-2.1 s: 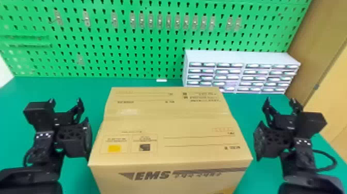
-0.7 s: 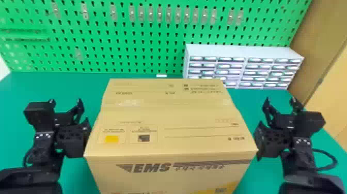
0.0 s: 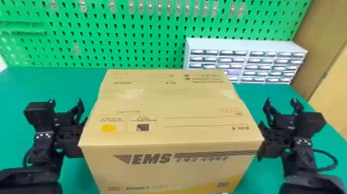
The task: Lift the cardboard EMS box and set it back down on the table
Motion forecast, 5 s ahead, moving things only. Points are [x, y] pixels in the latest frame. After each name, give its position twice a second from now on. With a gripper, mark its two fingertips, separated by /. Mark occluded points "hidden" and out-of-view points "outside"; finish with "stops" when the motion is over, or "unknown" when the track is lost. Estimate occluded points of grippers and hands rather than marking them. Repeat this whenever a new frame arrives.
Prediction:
cardboard EMS box: [170, 133] [170, 130] [170, 129] [170, 129] [171, 129] [175, 128] [175, 128] [175, 126] [176, 109] [177, 99] [177, 99]
left gripper: [53, 99]/[80, 99] [53, 99]/[80, 99] [52, 99]/[80, 98] [54, 98]/[81, 98] [65, 97]/[91, 97] [80, 96]/[105, 96] [83, 95]/[108, 95] [82, 91]/[107, 91] [81, 72]/[106, 73] [80, 60]/[105, 62] [80, 60]/[105, 61]
right gripper: [268, 98]/[294, 98] [268, 98]/[294, 98] [269, 97]/[294, 97] [268, 94]/[293, 94] [259, 88]/[283, 88] [249, 85]/[273, 84] [247, 83]/[271, 83] [247, 82]/[271, 82] [252, 69]/[276, 69] [255, 61]/[280, 60] [255, 60]/[280, 59]

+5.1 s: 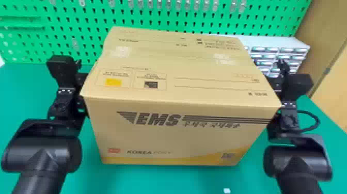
cardboard EMS box: [177, 99] [176, 99] [176, 99] [175, 101] [173, 104] [172, 113] [170, 122] [172, 125] [175, 126] stops
left gripper: [80, 60]/[105, 61] [79, 60]/[104, 61] [79, 60]/[104, 62] [79, 62]/[104, 63] [77, 65]/[102, 66] [78, 75]/[103, 76] [78, 87]/[103, 87] [71, 90]/[96, 90] [60, 88]/[86, 88] [45, 94]/[72, 93] [45, 98]/[72, 97]
right gripper: [255, 60]/[280, 59] [255, 60]/[280, 59] [254, 61]/[279, 60] [252, 63]/[277, 62] [249, 64]/[274, 63] [245, 73]/[269, 71] [241, 82]/[265, 82] [249, 87]/[273, 86] [264, 88]/[288, 89] [283, 95]/[310, 97] [287, 98]/[314, 101]

